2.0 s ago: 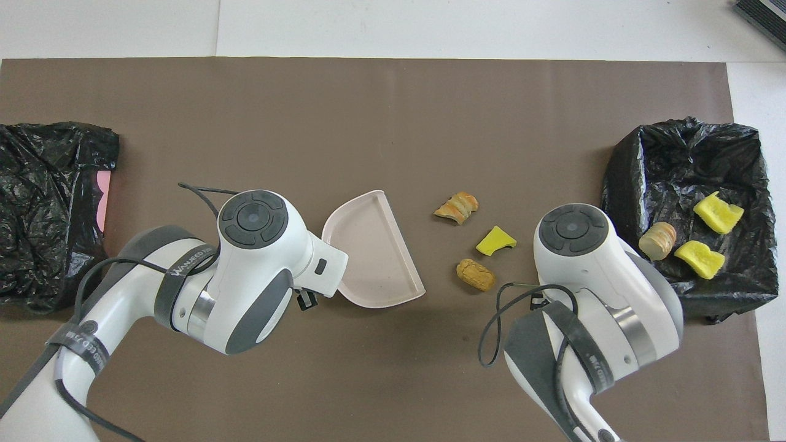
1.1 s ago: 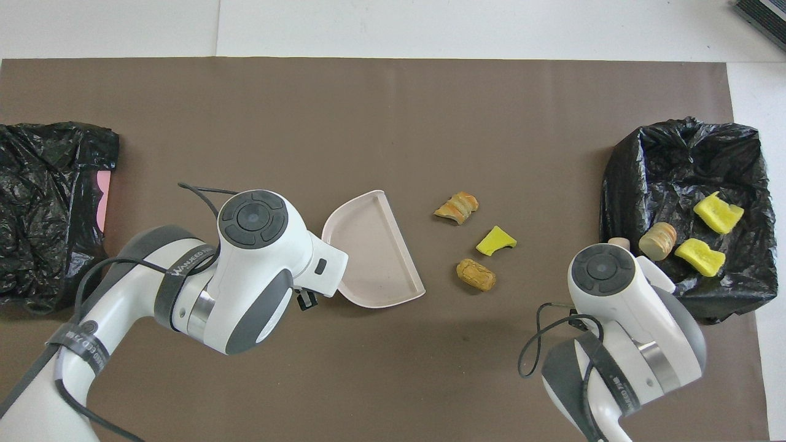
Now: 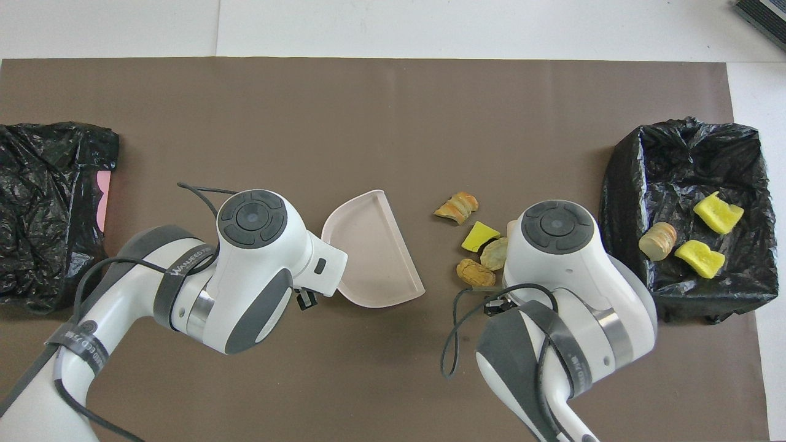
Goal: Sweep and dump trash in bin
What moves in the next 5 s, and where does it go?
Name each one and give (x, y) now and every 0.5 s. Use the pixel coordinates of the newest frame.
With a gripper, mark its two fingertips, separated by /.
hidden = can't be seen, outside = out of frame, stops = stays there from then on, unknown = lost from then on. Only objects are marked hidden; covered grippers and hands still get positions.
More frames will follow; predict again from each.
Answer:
beige hand brush: (521, 292) (523, 311) (491, 306) (427, 303) (440, 286) (480, 260) (484, 248) (417, 277) (424, 277) (471, 309) (474, 332)
striped croissant piece: (457, 207) (457, 207) (457, 207) (448, 202) (446, 200) (446, 200) (434, 203) (379, 214) (367, 217) (377, 225) (381, 228)
yellow sponge scrap: (480, 236) (480, 236) (477, 235) (425, 223) (419, 232) (424, 236) (414, 237) (370, 245) (358, 249) (364, 256) (367, 259)
golden brown nugget: (475, 274) (475, 274) (460, 288) hidden (436, 274) (437, 274) (437, 274) hidden hidden (452, 286) (443, 287)
pale lumpy food piece: (495, 253) (499, 261) (473, 263) (393, 264) (375, 266) (382, 269) (384, 270) (381, 269) (380, 270) (384, 283) (386, 286)
robot's right gripper: (530, 323)/(515, 322) (531, 339)/(517, 337) (496, 332)/(483, 330) (426, 328)/(413, 328) (446, 325)/(432, 326) (515, 279)/(501, 281) (503, 266)/(491, 270) (427, 301)/(415, 305) (442, 298)/(429, 301) (485, 341)/(471, 340) (493, 365)/(480, 363)

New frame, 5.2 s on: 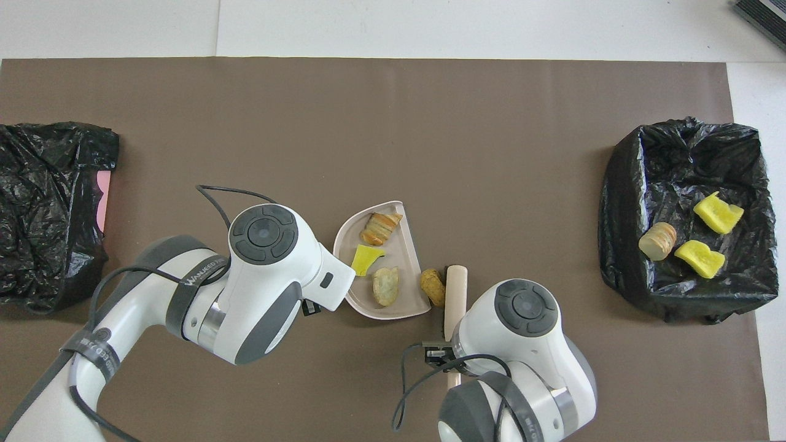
beige dustpan: (373, 263) (366, 260) (356, 252) (317, 208) (224, 181) (109, 173) (20, 176) (7, 193) (6, 221) (5, 238) (3, 207)
beige hand brush: (454, 334) (429, 328) (418, 320) (429, 323) (394, 347) (361, 364) (351, 368) stops
striped croissant piece: (381, 228) (372, 226) (358, 218) (307, 172) (209, 143) (88, 137) (1, 138) hidden hidden (4, 254) (8, 257)
yellow sponge scrap: (367, 259) (359, 253) (347, 244) (303, 205) (208, 182) (151, 178) hidden hidden hidden hidden hidden
golden brown nugget: (434, 287) (402, 276) (374, 260) (335, 212) (248, 180) (127, 167) (33, 161) hidden (2, 238) (39, 224) (54, 217)
pale lumpy food piece: (386, 286) (370, 283) (355, 275) (320, 231) (234, 204) (115, 194) (23, 189) hidden hidden (2, 179) (19, 198)
robot's left gripper: (309, 283)/(305, 268) (309, 284)/(304, 269) (305, 289)/(297, 275) (270, 251)/(258, 240) (188, 241)/(172, 231) (55, 231)/(35, 225) outside outside outside outside outside
robot's right gripper: (461, 368)/(448, 367) (405, 359)/(392, 359) (426, 348)/(412, 348) (444, 357)/(429, 358) (402, 389)/(389, 391) (365, 400)/(352, 400) (372, 399)/(334, 401) (418, 361)/(363, 369) (497, 292)/(436, 303) (626, 240)/(561, 249) (718, 218)/(653, 220)

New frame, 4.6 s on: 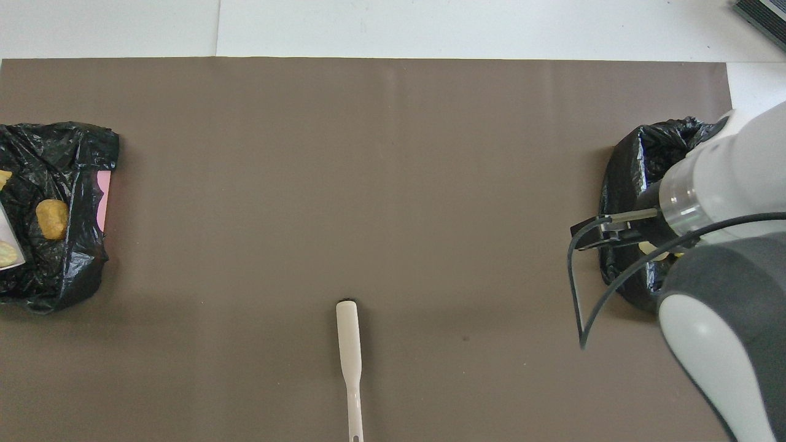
beige dustpan: (5, 241) (2, 196) (2, 157) (6, 157) (23, 170) (73, 178) (198, 173) (319, 182) (372, 191) (377, 194) (375, 200)
striped croissant piece: (4, 254) (9, 259) (12, 258) (13, 274) (14, 277) (14, 277) hidden (14, 277) stops
pale lumpy food piece: (2, 179) (24, 204) (33, 214) (32, 214) hidden (32, 214) hidden (32, 214) stops
robot's left gripper: outside outside outside outside outside outside (135, 231)/(117, 222) (308, 243)/(290, 238) (358, 247)/(342, 242) (362, 249)/(347, 245) (363, 250)/(348, 247)
robot's right gripper: (648, 235)/(583, 242) (736, 211)/(670, 211) outside/(731, 198) outside/(735, 202) outside/(729, 210) outside/(723, 210) stops

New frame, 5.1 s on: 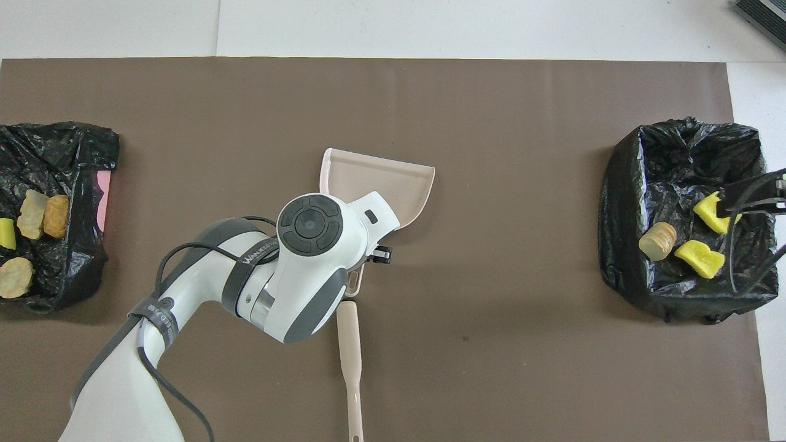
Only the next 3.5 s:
robot's left gripper: (364, 250)/(347, 247) (357, 231)/(312, 229) (259, 206)/(205, 208) (188, 205)/(128, 205) (106, 207)/(41, 204) (104, 210)/(35, 206) (93, 212)/(16, 208) (91, 205)/(13, 203)

